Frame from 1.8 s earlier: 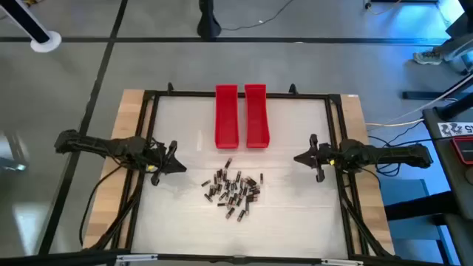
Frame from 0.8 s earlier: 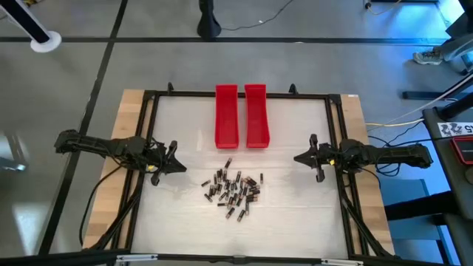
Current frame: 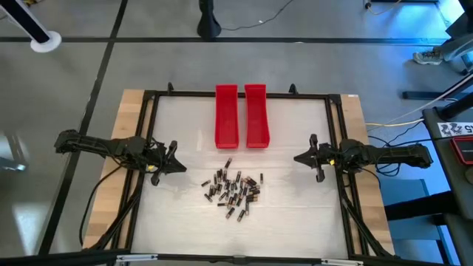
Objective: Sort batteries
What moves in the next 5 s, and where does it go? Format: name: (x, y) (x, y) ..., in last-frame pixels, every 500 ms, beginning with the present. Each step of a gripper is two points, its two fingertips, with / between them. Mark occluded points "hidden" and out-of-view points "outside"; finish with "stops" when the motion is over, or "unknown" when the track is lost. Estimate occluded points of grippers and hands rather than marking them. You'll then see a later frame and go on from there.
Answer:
robot's left gripper: (187, 171)/(186, 171) (187, 171)/(186, 171) (187, 171)/(186, 171) (187, 169)/(186, 169) (187, 158)/(187, 158) (191, 157)/(191, 157) (205, 162)/(204, 164) (213, 158)/(211, 168) (224, 156)/(224, 164) (227, 154)/(231, 161) (221, 159)/(226, 165)
robot's right gripper: (293, 160)/(293, 158) (294, 160)/(293, 158) (293, 160)/(293, 158) (293, 160)/(293, 158) (294, 158)/(294, 157) (296, 148)/(296, 147) (277, 147)/(277, 146) (256, 159)/(256, 155) (253, 173)/(251, 161) (255, 181)/(254, 170) (259, 186)/(259, 175)

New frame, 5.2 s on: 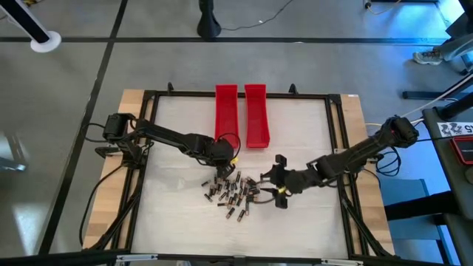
robot's left gripper: (222, 158)/(226, 164) (224, 158)/(229, 164) (224, 158)/(229, 163) (226, 157)/(231, 162) (226, 161)/(231, 166) (226, 164)/(228, 166) (229, 162)/(229, 163) (232, 155)/(233, 156) (227, 130)/(228, 131) (227, 120)/(228, 121) (225, 110)/(226, 111)
robot's right gripper: (260, 189)/(261, 177) (261, 188)/(261, 176) (259, 181)/(259, 170) (259, 179)/(260, 168) (260, 179)/(260, 168) (260, 179)/(261, 168) (258, 176)/(259, 165) (258, 173)/(259, 162) (257, 174)/(258, 163) (263, 164)/(265, 153) (274, 146)/(279, 136)

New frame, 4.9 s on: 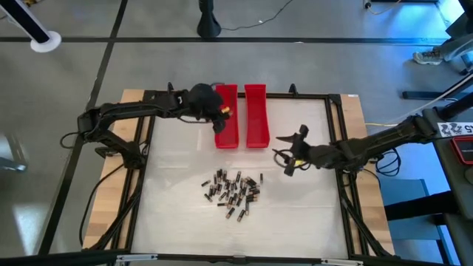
black and copper battery: (230, 114) (227, 115) (229, 124) stops
robot's left gripper: (227, 113)/(228, 115) (224, 109)/(225, 110) (226, 111)/(229, 114) (227, 145)/(228, 150) (213, 168)/(214, 174) (217, 167)/(217, 174) (215, 170)/(217, 176) (216, 170)/(217, 175) (216, 169)/(219, 174) (216, 179)/(220, 183) (209, 183)/(214, 187)
robot's right gripper: (273, 148)/(277, 138) (273, 147)/(278, 136) (271, 149)/(276, 138) (272, 149)/(276, 139) (271, 149)/(276, 138) (270, 158)/(272, 146) (270, 157)/(272, 146) (270, 156)/(273, 145) (271, 160)/(274, 149) (269, 172)/(270, 162) (268, 173)/(269, 163)

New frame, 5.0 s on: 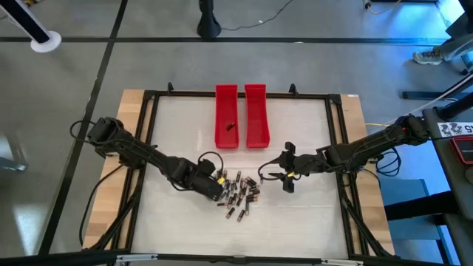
robot's left gripper: (209, 183)/(214, 187) (208, 187)/(213, 190) (208, 189)/(213, 193) (206, 188)/(211, 192) (207, 188)/(211, 191) (208, 188)/(209, 189) (216, 170)/(217, 172) (224, 123)/(226, 124) (225, 112)/(227, 113) (225, 113)/(229, 116) (222, 136)/(225, 142)

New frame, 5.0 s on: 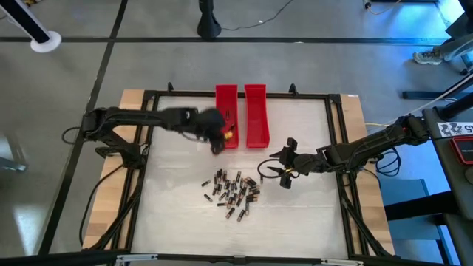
slim black and copper battery: (206, 183) (206, 183) (206, 183) (206, 183) (206, 183) (206, 183) (206, 183) (203, 182) (199, 180) (197, 177) (195, 175)
slim black and copper battery: (215, 179) (215, 179) (215, 179) (215, 179) (215, 179) (215, 179) (215, 179) (211, 180) (206, 181) (203, 182) (200, 182)
black and copper battery: (219, 177) (219, 177) hidden hidden hidden hidden hidden hidden (210, 179) stops
robot's left gripper: (222, 136)/(225, 142) (224, 160)/(229, 164) (219, 169)/(222, 173) (218, 165)/(222, 169) (221, 169)/(225, 174) (223, 168)/(228, 172) (224, 172)/(227, 175) (223, 174)/(226, 177) (225, 174)/(226, 176) (231, 158)/(232, 160) (226, 119)/(228, 120)

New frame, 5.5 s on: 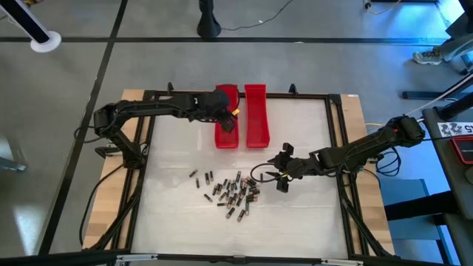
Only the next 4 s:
robot's left gripper: (224, 109)/(229, 115) (199, 137)/(203, 143) (199, 158)/(203, 164) (202, 168)/(207, 172) (203, 176)/(210, 179) (207, 177)/(213, 180) (205, 177)/(211, 180) stops
robot's right gripper: (266, 172)/(268, 162) (266, 172)/(268, 162) (266, 172)/(268, 162) (266, 172)/(268, 162) (262, 178)/(262, 167) (267, 187)/(261, 179) stops

